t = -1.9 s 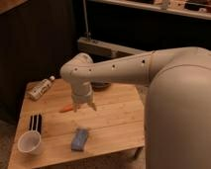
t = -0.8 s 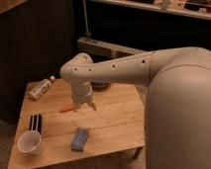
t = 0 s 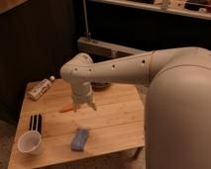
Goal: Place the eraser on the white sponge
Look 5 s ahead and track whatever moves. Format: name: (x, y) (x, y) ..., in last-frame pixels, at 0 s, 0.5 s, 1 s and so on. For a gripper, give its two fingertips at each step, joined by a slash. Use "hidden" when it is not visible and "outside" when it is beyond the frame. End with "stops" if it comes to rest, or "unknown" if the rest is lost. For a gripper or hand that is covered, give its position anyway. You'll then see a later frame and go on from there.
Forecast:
robot's right gripper: (75, 109)/(95, 107) (75, 109)/(95, 107) (74, 109)/(95, 107) (59, 107)/(82, 103) (28, 107)/(52, 100) (27, 107)/(50, 99) (32, 110)/(54, 103) (28, 111)/(50, 104) (18, 113)/(39, 106) (18, 121)/(39, 114) (17, 129)/(38, 121)

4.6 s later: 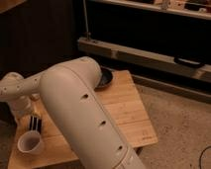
black eraser with white stripes: (36, 124) (36, 124) (36, 124) (36, 124) (35, 124) (35, 123) (35, 116) (35, 109) (56, 102) (69, 126) (72, 149)
robot's right gripper: (18, 124)/(39, 116) (17, 130)/(38, 122) (19, 133)/(39, 125) (20, 134)/(40, 126) (25, 132)/(38, 127) (32, 131)/(33, 131) (33, 123)/(35, 122) (39, 101)/(40, 101) (61, 96)/(63, 95) (75, 115)/(77, 115) (71, 145)/(73, 144)

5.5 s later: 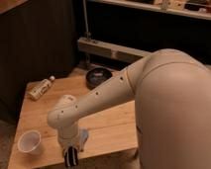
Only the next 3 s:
black eraser with white stripes: (71, 156) (80, 144) (74, 144) (76, 143) (76, 142) (76, 144) (77, 144)
robot's right gripper: (71, 151)/(72, 150) (81, 139)/(82, 139) (74, 139)/(75, 139) (76, 137)/(77, 137) (76, 136)/(77, 135) (74, 138)/(80, 137) (68, 140)/(89, 138)

